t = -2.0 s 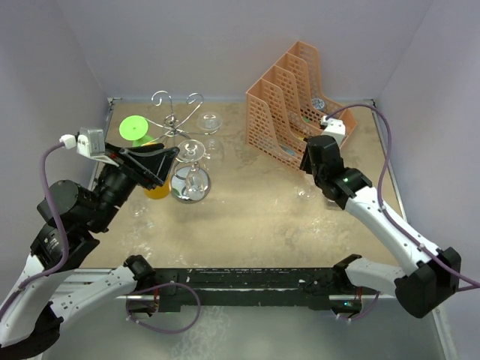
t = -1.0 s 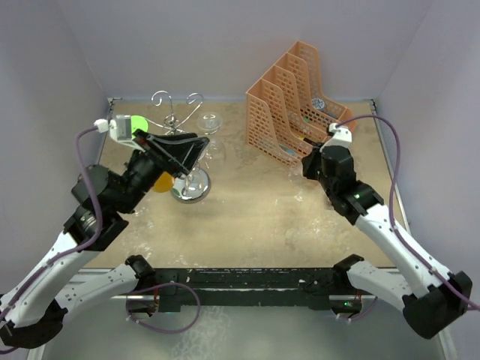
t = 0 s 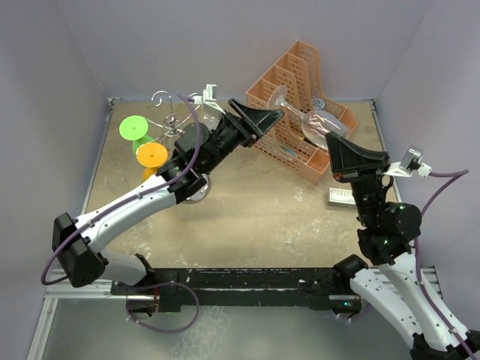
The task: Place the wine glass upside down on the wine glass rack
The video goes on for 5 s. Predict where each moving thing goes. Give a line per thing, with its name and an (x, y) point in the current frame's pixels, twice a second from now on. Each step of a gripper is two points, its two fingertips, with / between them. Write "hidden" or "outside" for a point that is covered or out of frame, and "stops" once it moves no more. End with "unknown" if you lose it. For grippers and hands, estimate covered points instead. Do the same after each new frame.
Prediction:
clear wine glass: (313, 122) (312, 122) (301, 123) (295, 124) (286, 126) (263, 126) (263, 137) (263, 149) (266, 153) (267, 151) (267, 134)
robot's left gripper: (274, 119)/(281, 112) (276, 107)/(277, 101) (270, 99)/(270, 95) (271, 98)/(273, 94) (269, 98)/(269, 97) (248, 92)/(250, 91) (263, 115)/(265, 116) (273, 128)/(274, 129) (280, 134)/(281, 136) (276, 129)/(281, 137) (224, 118)/(237, 127)
robot's right gripper: (328, 131)/(329, 131) (324, 138)/(324, 137) (308, 144)/(308, 144) (302, 145)/(302, 144) (296, 151)/(299, 147) (303, 158)/(315, 148) (272, 150)/(284, 133) (264, 152)/(270, 136) (259, 147)/(261, 141) (260, 142)/(260, 142) (264, 122)/(264, 122)

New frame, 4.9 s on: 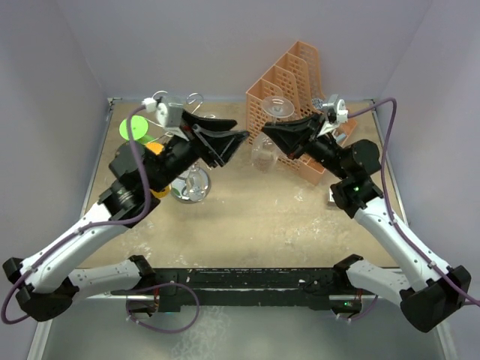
clear wine glass: (269, 137) (254, 112) (224, 100) (201, 103) (194, 108) (192, 111) (192, 114) (193, 115) (194, 116) (194, 117) (194, 121)
robot's left gripper: (235, 120)/(246, 130) (145, 120)/(160, 122) (133, 130)/(150, 130) (128, 131)/(145, 130) stops
robot's right gripper: (265, 125)/(265, 124) (250, 105)/(250, 105) (218, 87)/(219, 87) (200, 100)/(200, 99) (191, 103)/(191, 102) (189, 108)/(189, 107) (189, 111)/(189, 111) (188, 113)/(188, 113) (190, 114)/(190, 113) (190, 113)/(190, 113) (190, 119)/(190, 118)

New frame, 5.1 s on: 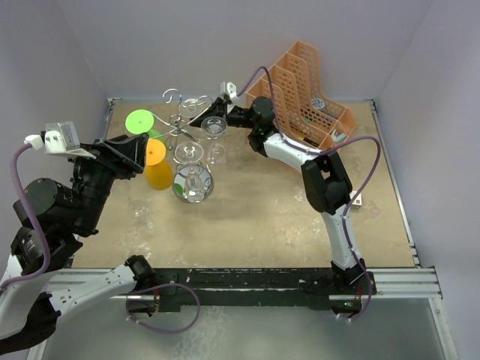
clear wine glass: (194, 123) (197, 124) (205, 117) (205, 112) (203, 113) (202, 116) stops
robot's left gripper: (128, 134)/(146, 132) (125, 135)/(143, 133) (123, 136)/(141, 134) (123, 138)/(141, 136) (128, 138)/(147, 136) (138, 136)/(157, 134) (142, 124)/(167, 122) (138, 114)/(158, 109) (89, 122)/(104, 114) (95, 165)/(105, 158) (110, 174)/(116, 169)
robot's right gripper: (191, 121)/(191, 121) (195, 122)/(195, 121) (199, 111)/(199, 111) (201, 105)/(201, 104) (198, 108)/(199, 107) (197, 115)/(200, 107) (210, 121)/(216, 107) (237, 122)/(249, 112) (263, 134)/(276, 128) (271, 146)/(283, 148) (268, 153)/(279, 155)

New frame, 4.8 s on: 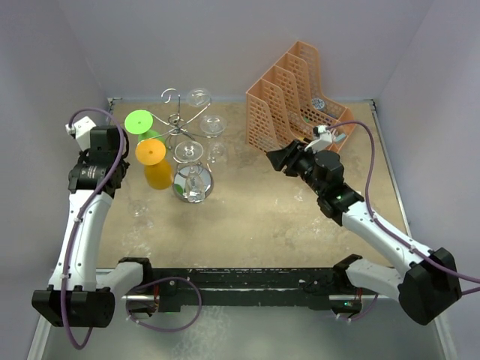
clear champagne flute: (127, 194) (127, 194) (125, 195) (99, 180) (74, 145) (98, 106) (153, 73) (172, 67) (175, 77) (176, 83) (182, 87)
robot's left gripper: (106, 170)/(113, 165) (114, 175)/(120, 171) (117, 179)/(119, 177) (99, 174)/(101, 172) (46, 139)/(48, 137) (78, 93)/(81, 92) (128, 63)/(129, 62) (140, 63)/(141, 62) (140, 74)/(140, 74) (143, 79)/(143, 79) (142, 90)/(144, 88)
robot's right gripper: (268, 153)/(279, 155) (266, 155)/(277, 157) (266, 156)/(276, 158) (266, 157)/(276, 159) (269, 150)/(278, 151) (273, 140)/(279, 140) (258, 120)/(258, 123) (220, 78)/(218, 89) (203, 70)/(202, 82) (192, 70)/(191, 77) (193, 71)/(193, 71)

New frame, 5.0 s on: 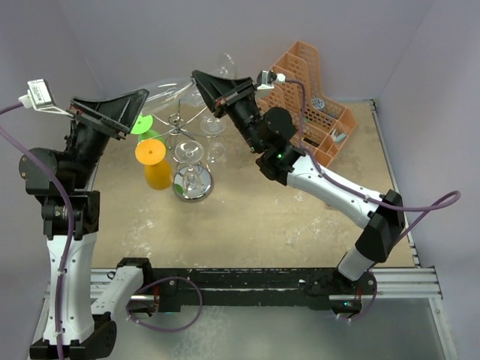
clear champagne flute: (183, 88) (214, 109) (214, 145) (212, 152) (206, 158) (204, 163) (202, 164) (200, 163) (201, 159) stops
robot's left gripper: (141, 93)/(144, 90) (127, 116)/(140, 119) (161, 104)/(167, 110) (197, 113)/(198, 120) (214, 126)/(216, 132) (217, 138)/(218, 139) (208, 141)/(209, 143) (207, 143)/(208, 146) (211, 143)/(212, 145) (213, 145)/(214, 147) (216, 149)/(217, 152)
robot's right gripper: (194, 73)/(194, 73) (238, 85)/(239, 85) (215, 136)/(215, 135) (212, 140)/(212, 139) (206, 145)/(206, 145) (201, 156)/(201, 156) (217, 162)/(221, 141) (216, 136)/(222, 131) (234, 140)/(237, 135) (224, 134)/(227, 132) (218, 141)/(219, 140)

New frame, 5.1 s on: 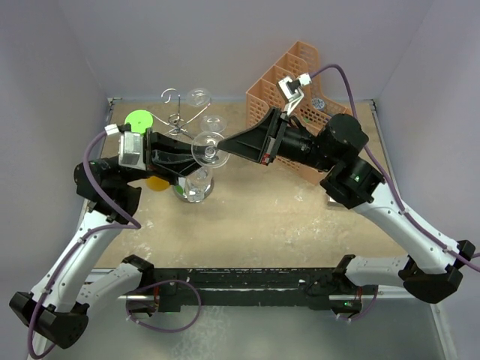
clear champagne flute: (204, 160) (206, 145) (207, 129) (202, 110) (173, 91) (173, 81) (169, 85) (165, 86) (169, 86) (150, 92) (159, 105)
robot's left gripper: (216, 152)/(216, 155) (211, 154)/(212, 164) (192, 138)/(197, 157) (158, 106)/(165, 120) (163, 89)/(165, 89) (145, 93)/(148, 90) (165, 89)/(166, 89) (161, 85)/(161, 84) (167, 69)/(168, 69) (143, 68)/(144, 67) (154, 83)/(154, 82)
robot's right gripper: (218, 144)/(218, 143) (218, 150)/(218, 150) (233, 142)/(233, 142) (220, 99)/(220, 98) (180, 83)/(181, 83) (181, 76)/(181, 76) (177, 80)/(177, 80) (175, 84)/(179, 78) (218, 80)/(225, 76) (243, 123)/(249, 119) (255, 142)/(260, 140)

